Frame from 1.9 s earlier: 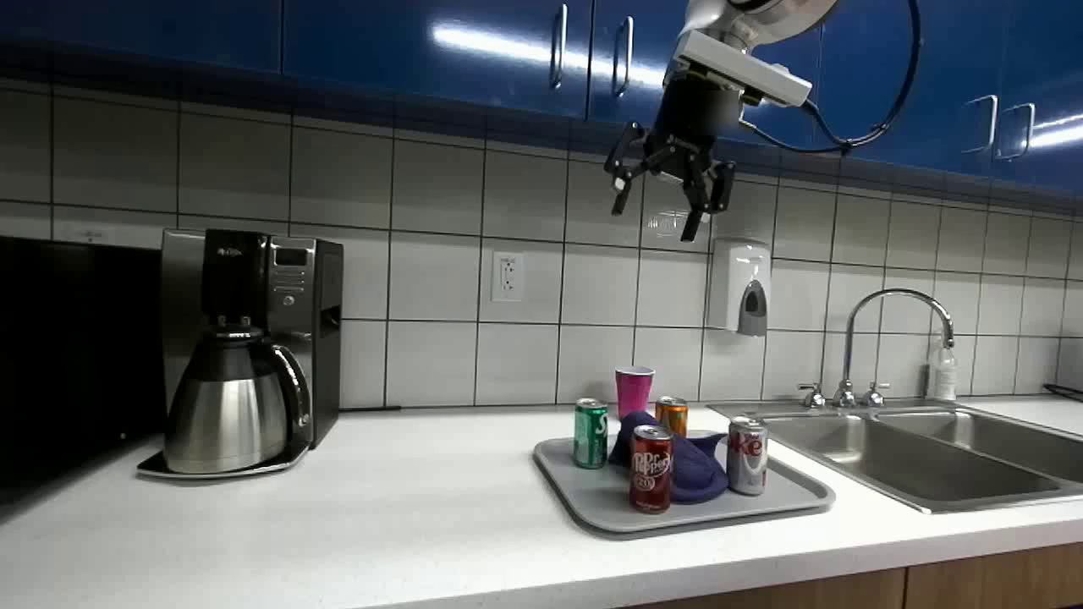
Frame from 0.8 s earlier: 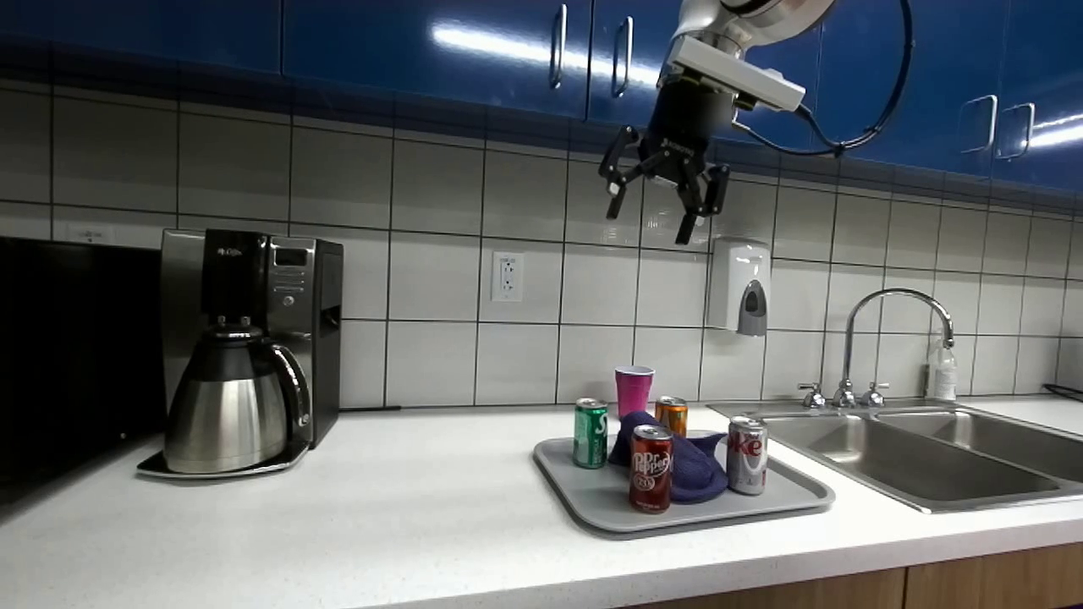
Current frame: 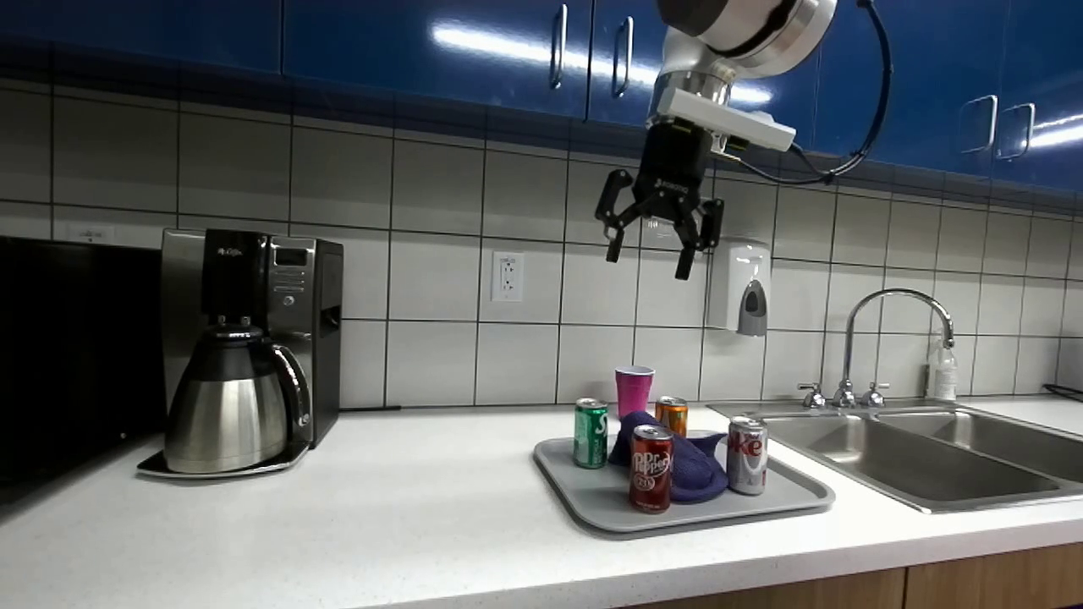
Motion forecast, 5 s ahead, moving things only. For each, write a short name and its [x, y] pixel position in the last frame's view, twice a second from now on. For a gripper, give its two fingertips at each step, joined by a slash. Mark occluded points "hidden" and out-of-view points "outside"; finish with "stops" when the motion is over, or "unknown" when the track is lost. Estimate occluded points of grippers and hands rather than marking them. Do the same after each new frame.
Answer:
gripper: [678, 279]/[616, 264] [681, 307]/[620, 296] [680, 336]/[622, 328] [678, 362]/[621, 359] [680, 384]/[624, 385] [687, 404]/[630, 406] [688, 424]/[630, 427] [686, 438]/[628, 442] [681, 444]/[623, 449] [668, 454]/[625, 458] [660, 451]/[622, 454]

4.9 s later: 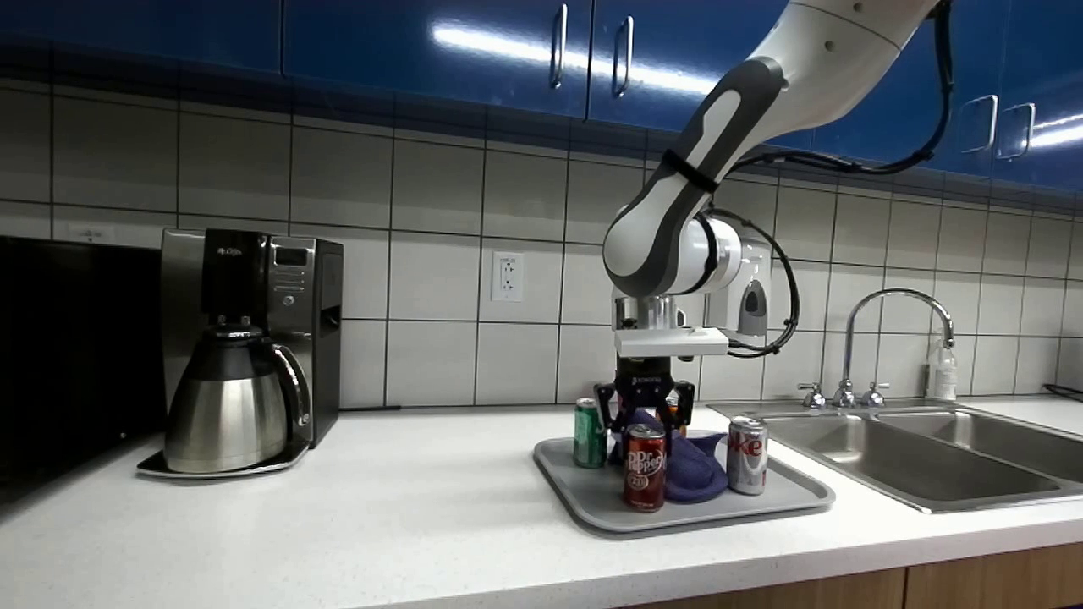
red Dr Pepper can: [645, 467] [622, 438] [591, 433] [560, 435] [543, 447] [534, 464] [528, 478] stops
gripper: [664, 454]/[626, 458] [643, 428]/[606, 430] [615, 415]/[576, 417] [581, 422]/[538, 423] [566, 433]/[521, 435] [558, 453]/[513, 456] [553, 463]/[508, 467] [554, 461]/[494, 464] [547, 438]/[482, 437] [549, 407]/[485, 403] [564, 373]/[502, 366]

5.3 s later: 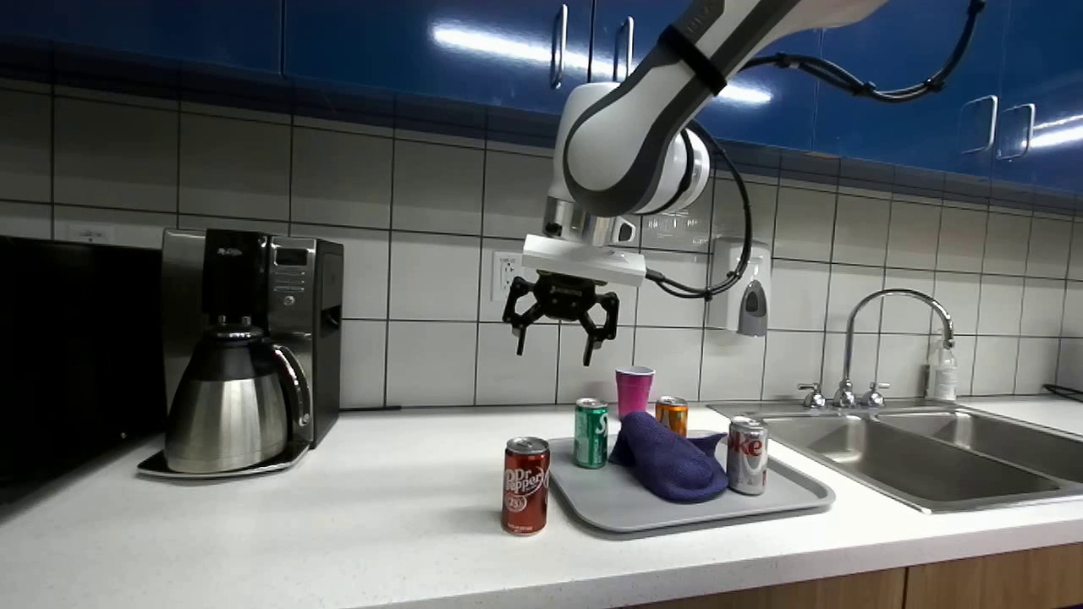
gripper: [582, 361]/[522, 353] [607, 359]/[550, 351] [623, 365]/[568, 356] [623, 371]/[569, 363] [618, 382]/[565, 375] [613, 392]/[562, 385] [613, 403]/[562, 398] [613, 414]/[562, 409] [615, 418]/[566, 414] [610, 423]/[576, 420] [607, 422]/[574, 419]

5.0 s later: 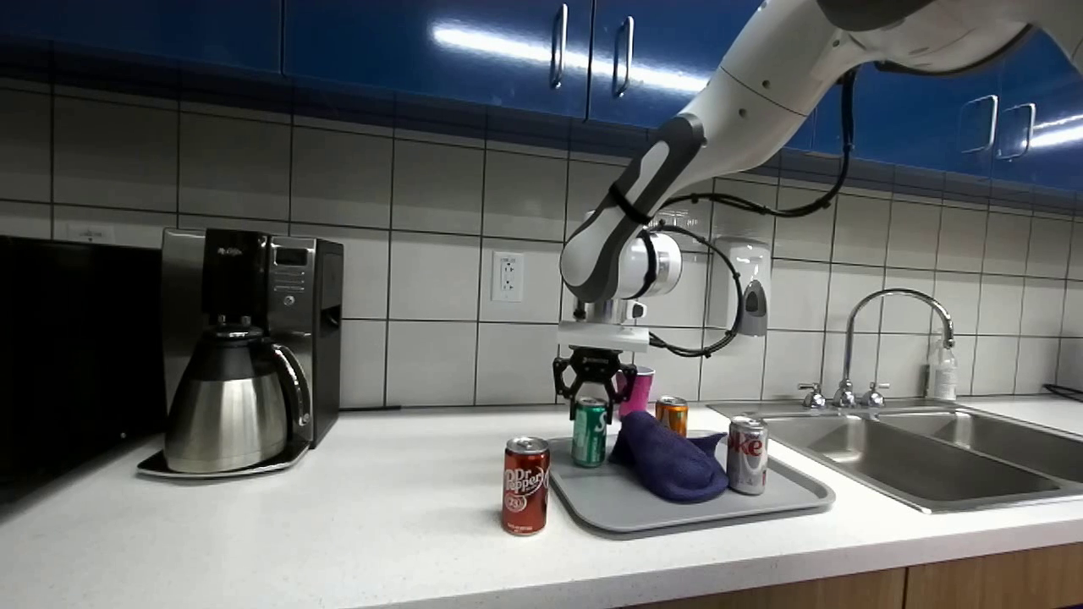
green soda can: [589, 433] [578, 416] [557, 412] [538, 410] [522, 412] [519, 421] [520, 432] [521, 443] stops
gripper: [607, 422]/[574, 419] [597, 407]/[564, 404] [577, 398]/[544, 395] [555, 399]/[521, 396] [540, 401]/[504, 399] [538, 408]/[503, 407] [541, 419]/[506, 420] [549, 420]/[501, 421] [551, 415]/[498, 416] [549, 395]/[497, 394] [559, 374]/[508, 371]

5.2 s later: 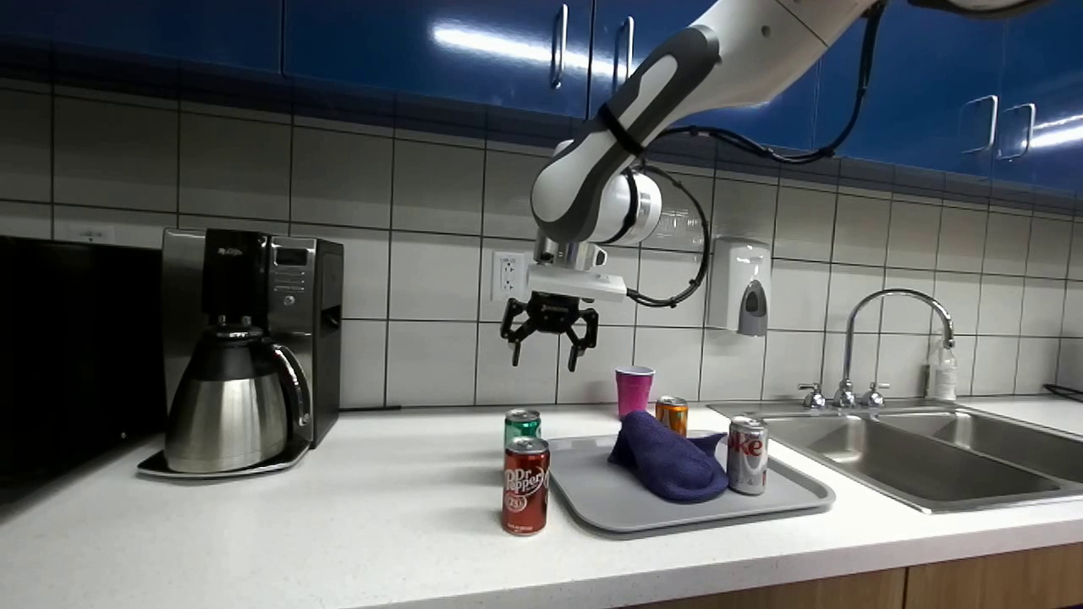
gripper: [569, 368]/[517, 365] [593, 359]/[542, 355] [628, 359]/[577, 355] [661, 362]/[611, 359] [689, 361]/[639, 359] [702, 367]/[651, 366] [707, 378]/[655, 376] [711, 386]/[659, 384] [708, 391]/[657, 389] [701, 396]/[651, 395] [697, 403]/[648, 403]

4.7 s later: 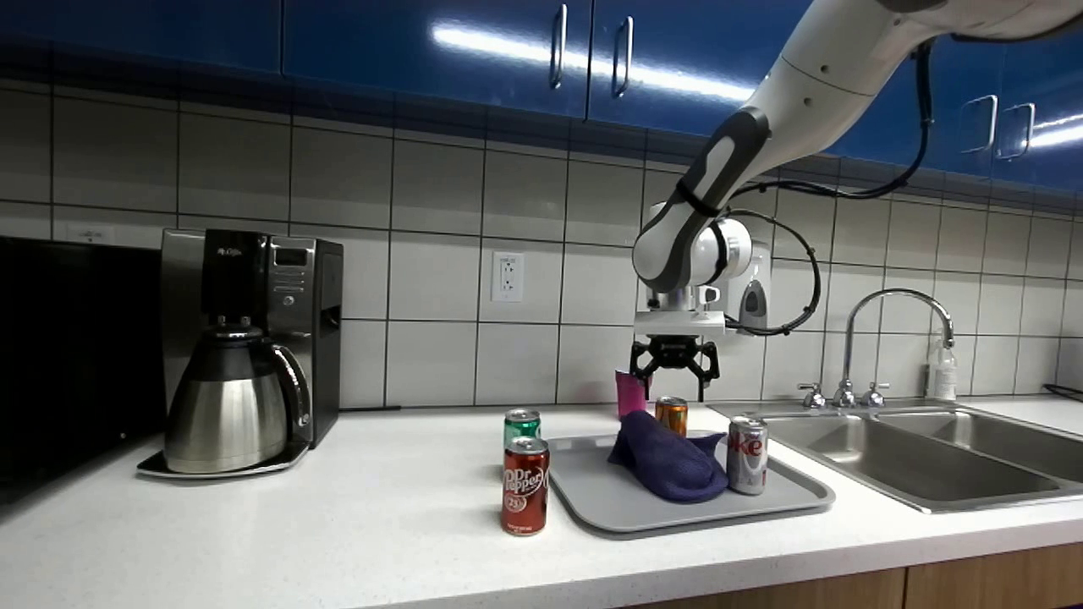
orange soda can: [670, 428] [670, 428] [670, 428] [673, 428] [673, 428] [671, 421] [671, 404] [681, 393] [700, 391] [717, 390] [731, 389]
gripper: [699, 399]/[650, 399] [696, 405]/[647, 406] [698, 412]/[649, 413] [696, 417]/[656, 418] [692, 418]/[659, 419] [690, 412]/[657, 412] [690, 393]/[657, 392] [700, 381]/[667, 380] [719, 382]/[685, 380] [737, 381]/[704, 379] [753, 381]/[719, 380]

